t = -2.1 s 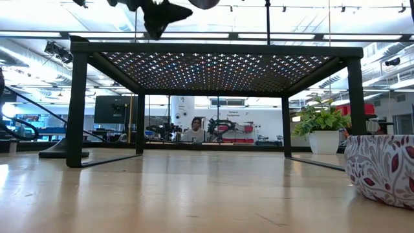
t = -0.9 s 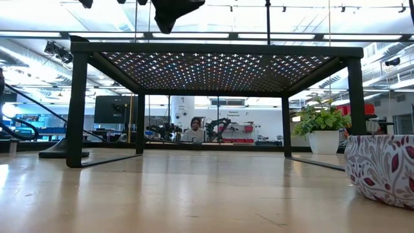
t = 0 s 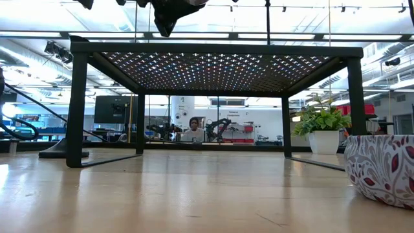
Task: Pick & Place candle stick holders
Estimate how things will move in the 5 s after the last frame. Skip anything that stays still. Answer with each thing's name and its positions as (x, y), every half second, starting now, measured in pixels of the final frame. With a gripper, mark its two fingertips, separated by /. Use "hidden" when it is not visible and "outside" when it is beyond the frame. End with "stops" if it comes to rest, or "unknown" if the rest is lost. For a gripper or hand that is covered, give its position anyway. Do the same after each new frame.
floral patterned round candle holder: (196, 0) (195, 1) (184, 0) hidden hidden (124, 23) (123, 17) (113, 13) (126, 29) stops
robot's left gripper: (206, 2)/outside (205, 6)/outside outside (147, 2)/outside (121, 13)/outside (129, 30)/(132, 10) (132, 34)/(135, 14) (122, 31)/(117, 2) (137, 54)/(141, 33) (137, 58)/(141, 31) (139, 53)/(143, 25)

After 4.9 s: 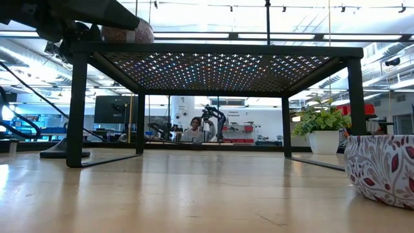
black candlestick holder: (71, 101) (71, 101) (71, 101) (71, 101) (71, 101) (71, 101) (71, 101) (71, 101) (71, 100) (72, 99) (75, 86)
robot's left gripper: (139, 54)/(142, 25) (142, 42)/(146, 12) outside outside outside (40, 5)/outside (60, 63)/(47, 34) (60, 95)/(62, 83) (72, 94)/(81, 90) (83, 88)/(89, 86) (87, 84)/(88, 83)

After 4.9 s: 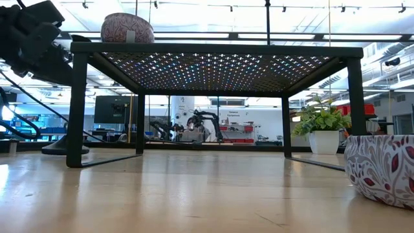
black candlestick holder: (72, 98) (88, 38) (98, 1) hidden hidden hidden hidden hidden hidden hidden hidden
robot's left gripper: (87, 85)/(88, 85) (98, 16)/(99, 16) outside outside outside outside outside outside stops

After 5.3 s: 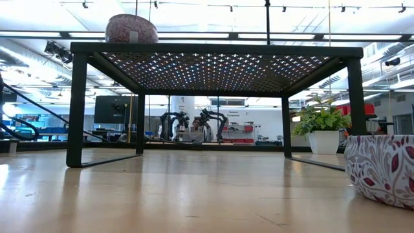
black candlestick holder: hidden hidden hidden hidden (330, 0) (322, 12) (302, 16) (290, 21) (280, 27) stops
robot's right gripper: outside outside outside outside outside outside outside outside (270, 10)/(270, 11) (269, 17)/(269, 17) (269, 18)/(270, 20)

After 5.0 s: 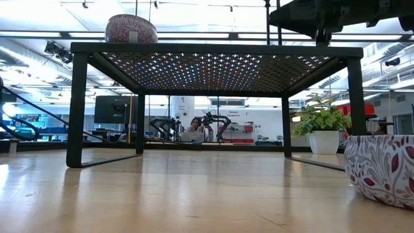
robot's right gripper: (269, 18)/(270, 20) (272, 16)/(272, 19) (271, 12)/(273, 22) (275, 1)/(277, 19) outside outside outside outside outside outside outside/(408, 140)

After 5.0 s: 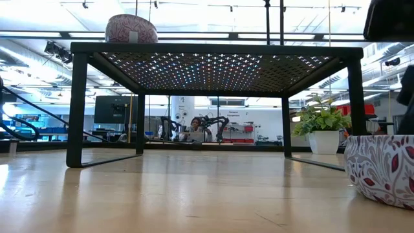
floral patterned round candle holder: (395, 171) (405, 152) (410, 108) (406, 27) hidden hidden hidden hidden hidden hidden hidden
robot's right gripper: outside/(408, 140) outside outside outside outside outside outside outside outside outside outside

